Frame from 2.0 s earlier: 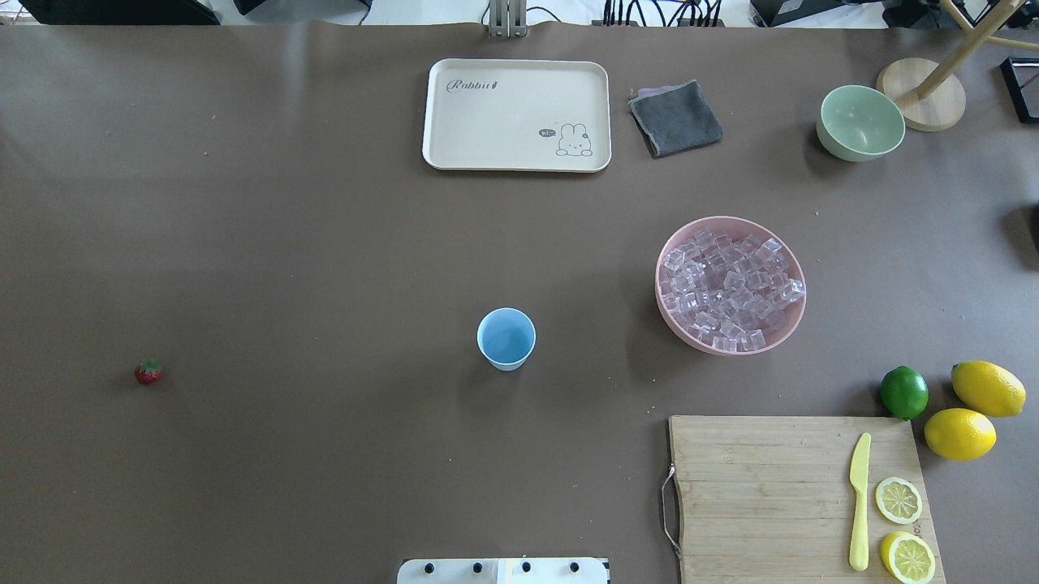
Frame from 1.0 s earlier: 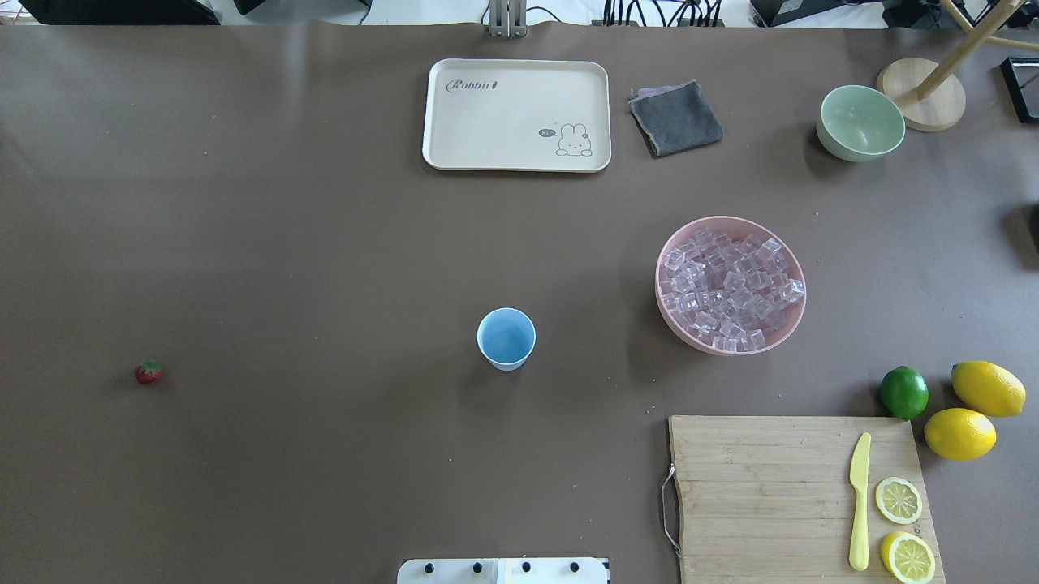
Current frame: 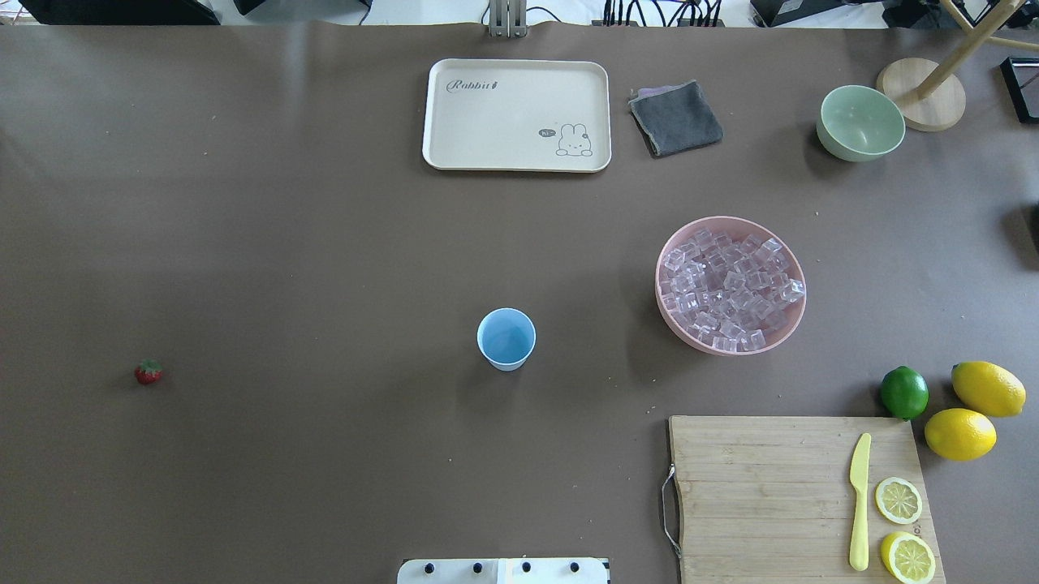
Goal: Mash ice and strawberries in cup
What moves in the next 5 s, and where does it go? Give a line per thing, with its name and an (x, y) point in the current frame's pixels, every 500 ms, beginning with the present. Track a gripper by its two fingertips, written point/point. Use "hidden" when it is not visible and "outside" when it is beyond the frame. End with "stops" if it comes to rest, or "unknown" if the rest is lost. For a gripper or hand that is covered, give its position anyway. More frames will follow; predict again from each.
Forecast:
robot's right gripper: outside outside outside (1035, 124)/outside (945, 147)/(1013, 143) (832, 197)/(902, 198) (763, 254)/(833, 252) (734, 283)/(798, 281) (723, 288)/(788, 285) (728, 294)/(789, 291) (720, 300)/(779, 295)

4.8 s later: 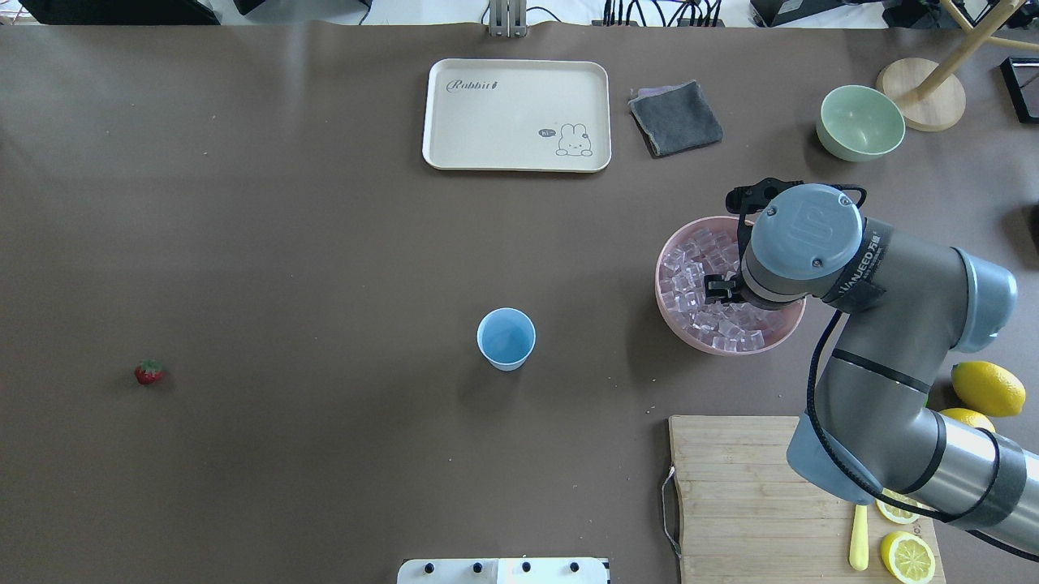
clear ice cube: hidden hidden (734, 298) hidden hidden hidden hidden (729, 268) (706, 242) (653, 237) (588, 264)
robot's right gripper: (726, 299)/(785, 295) (716, 300)/(775, 295) (712, 282)/(767, 278) (710, 283)/(765, 279) (710, 296)/(762, 290) (717, 302)/(759, 297) (722, 295)/(755, 292) (726, 270)/(760, 267) (705, 233)/(741, 231) (640, 212)/(676, 209) (569, 252)/(603, 247)

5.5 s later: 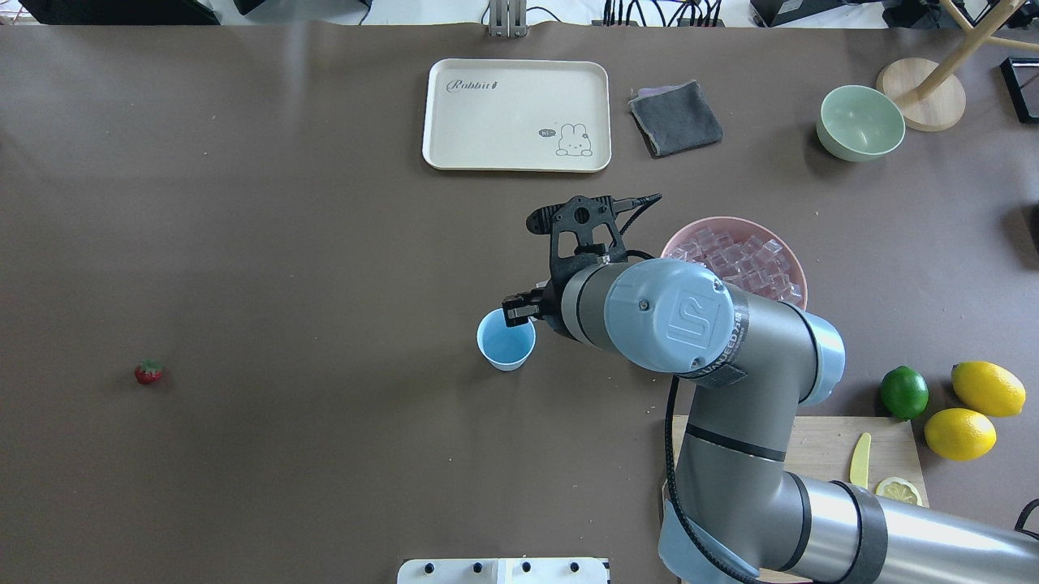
clear ice cube: (534, 320) hidden hidden hidden hidden hidden hidden hidden (505, 344) stops
robot's right gripper: (522, 299)/(555, 291) (489, 321)/(521, 312) (482, 319)/(514, 309) (485, 313)/(516, 302) (488, 321)/(518, 310) (484, 330)/(514, 319) (481, 330)/(512, 316) (472, 331)/(524, 308) (480, 298)/(542, 274) (557, 236)/(621, 218) (652, 210)/(716, 198)

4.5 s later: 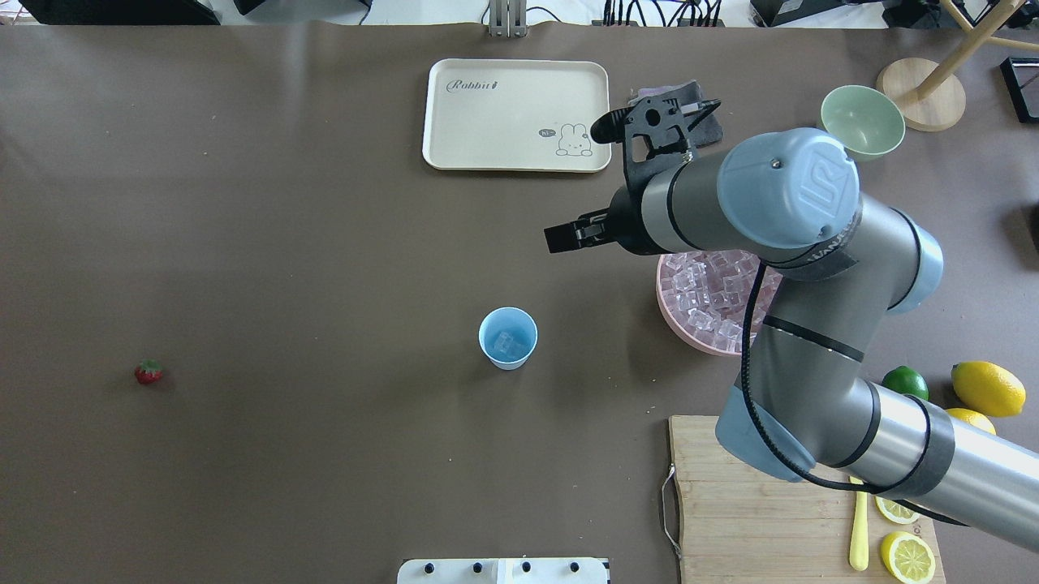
robot's right gripper: (558, 235)/(622, 217) (654, 210)/(718, 198) (712, 221)/(777, 213) (714, 236)/(779, 233) (703, 265)/(767, 260) (706, 279)/(769, 272) (709, 278)/(767, 272) (719, 276)/(744, 273) (721, 275)/(740, 273) (733, 264)/(738, 264) (741, 254)/(741, 254)

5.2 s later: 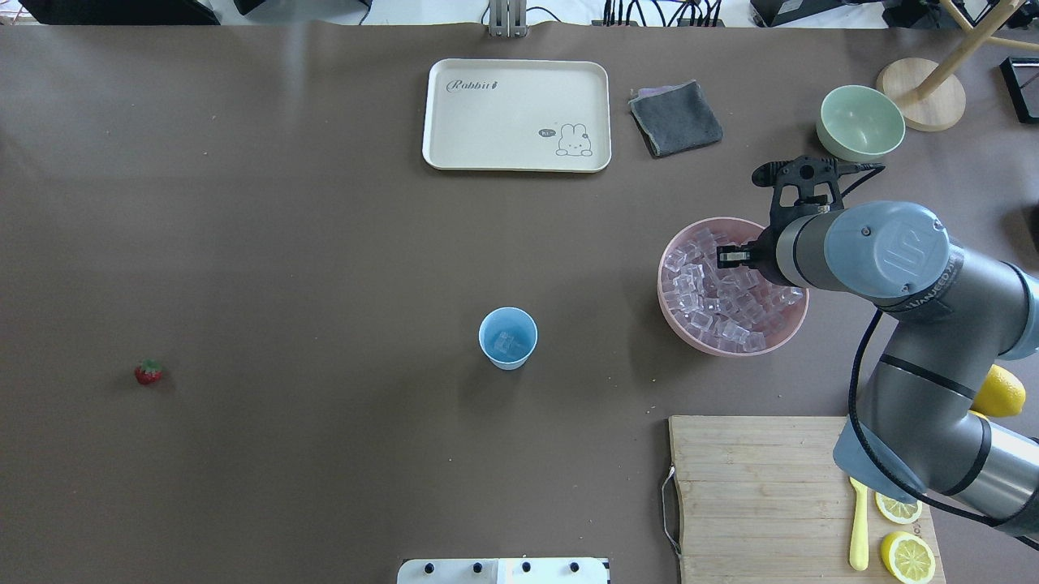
clear ice cube: (713, 298) (713, 298) hidden hidden hidden (713, 280) (706, 262) (678, 235) (642, 230) (606, 238) (577, 251)
robot's right gripper: (739, 255)/(745, 255) (710, 270)/(764, 264) (707, 283)/(766, 275) (720, 287)/(749, 283) (715, 278)/(735, 275) (719, 265)/(739, 263) (707, 245)/(728, 243) (676, 219)/(697, 217) (632, 200)/(654, 198) (592, 209)/(614, 206) (568, 236)/(589, 232)

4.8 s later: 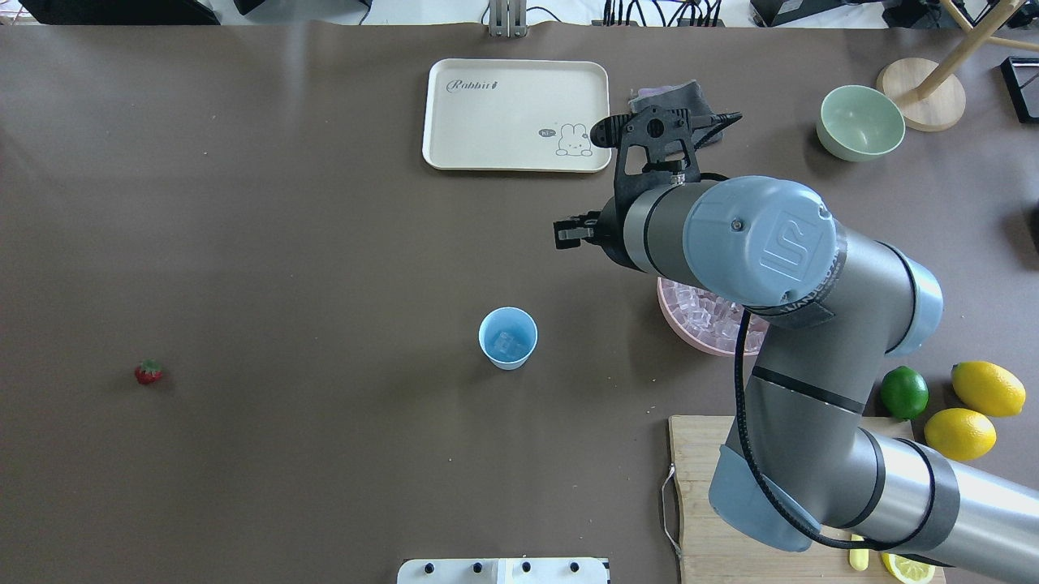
clear ice cube: (584, 242) (566, 265) (548, 288) (525, 301) (518, 315) hidden hidden hidden hidden hidden (502, 334)
robot's right gripper: (575, 224)/(597, 221) (561, 251)/(582, 247) (540, 267)/(560, 261) (518, 280)/(538, 274) (512, 291)/(532, 285) (505, 309)/(525, 302) (504, 321)/(523, 312) (503, 325)/(522, 316) (499, 327)/(519, 317) (482, 323)/(540, 296) (520, 246)/(581, 220)

